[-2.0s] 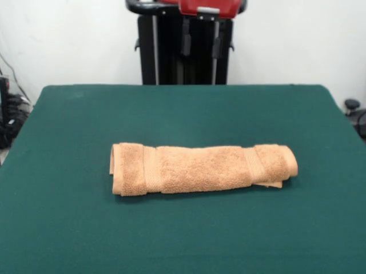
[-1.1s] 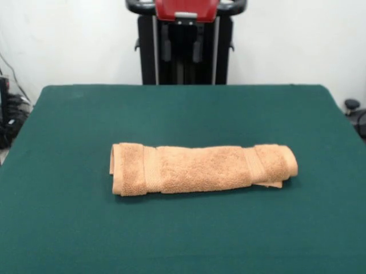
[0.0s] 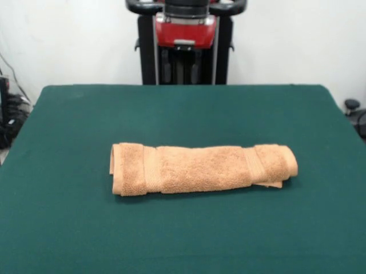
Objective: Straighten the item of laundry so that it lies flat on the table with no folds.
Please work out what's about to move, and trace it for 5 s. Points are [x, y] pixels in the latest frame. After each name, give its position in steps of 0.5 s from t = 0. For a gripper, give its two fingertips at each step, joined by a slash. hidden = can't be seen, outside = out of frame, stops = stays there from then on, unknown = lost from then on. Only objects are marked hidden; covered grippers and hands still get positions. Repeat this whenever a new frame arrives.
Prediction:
gripper: [191, 85]/[170, 83] [178, 89]/[158, 85] [160, 97]/[145, 90] [155, 100]/[142, 93] [146, 111]/[134, 103] [147, 127]/[135, 118] [146, 129]/[133, 121] [137, 129]/[121, 123] [138, 133]/[119, 130] [146, 143]/[124, 141] [148, 148]/[126, 147]

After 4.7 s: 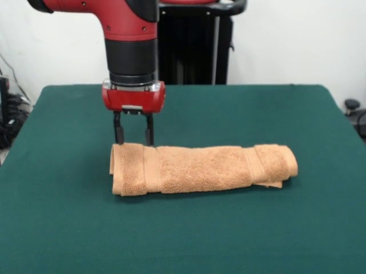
gripper: [146, 143]/[124, 141] [148, 148]/[126, 147] [148, 150]/[126, 149] [142, 152]/[120, 151] [132, 154]/[110, 152] [131, 162]/[109, 160] [136, 170]/[116, 168] [135, 175]/[115, 173] [136, 175]/[115, 173] [137, 175]/[116, 173] [140, 174]/[119, 173]

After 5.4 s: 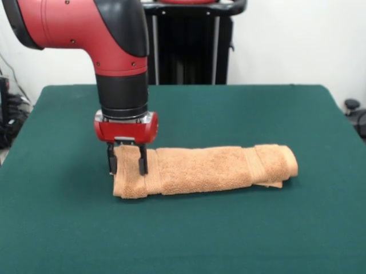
orange towel: [201, 170] [201, 170] [201, 170] [201, 170] [201, 170] [201, 169] [200, 168] [193, 160] [181, 149] [153, 131] [128, 115]
gripper: [141, 174]/[120, 173] [142, 175]/[121, 173] [142, 175]/[121, 174] [142, 175]/[121, 174] [135, 174]/[128, 174] [133, 175]/[133, 175] [131, 171]/[131, 171] [125, 151]/[125, 151] [118, 127]/[118, 127] [96, 87]/[96, 87] [71, 56]/[71, 56]

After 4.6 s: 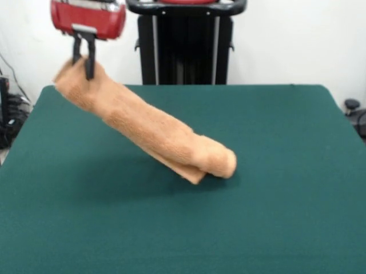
orange towel: [146, 127] [123, 112] [122, 115] [122, 117] [129, 116] [152, 104] [187, 91] [222, 88] [238, 98] [240, 124] [240, 136]
gripper: [96, 87]/[96, 87] [71, 56]/[71, 56] [82, 58]/[82, 58] [93, 59]/[93, 59] [108, 61]/[108, 61] [153, 61]/[153, 61] [210, 53]/[210, 53] [266, 41]/[266, 41] [294, 46]/[294, 46] [302, 90]/[279, 86] [308, 107]/[284, 103]

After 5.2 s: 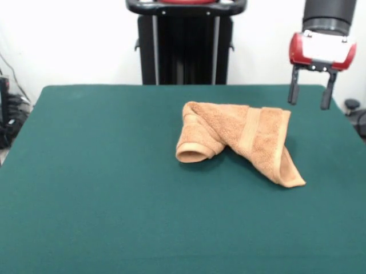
gripper: [318, 109]/[294, 104] [328, 110]/[302, 106] [301, 115]/[275, 109] [271, 115]/[244, 109] [275, 124]/[249, 118] [269, 137]/[246, 131] [278, 139]/[256, 133] [289, 125]/[267, 119] [297, 119]/[275, 113] [296, 119]/[275, 113] [295, 121]/[273, 115]

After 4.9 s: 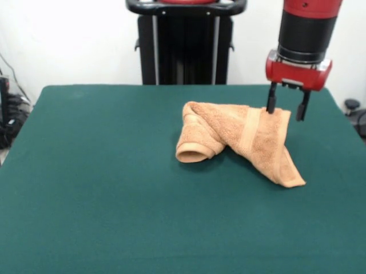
orange towel: [240, 136] [240, 136] [240, 136] [240, 137] [240, 137] [240, 137] [239, 137] [239, 137] [239, 135] [239, 138] [238, 146]
gripper: [296, 120]/[274, 114] [292, 126]/[271, 120] [289, 134]/[268, 128] [285, 140]/[265, 134] [284, 144]/[265, 138] [275, 141]/[275, 141] [275, 139]/[275, 139] [274, 135]/[274, 135] [260, 122]/[260, 122] [259, 114]/[259, 114] [252, 124]/[252, 124]

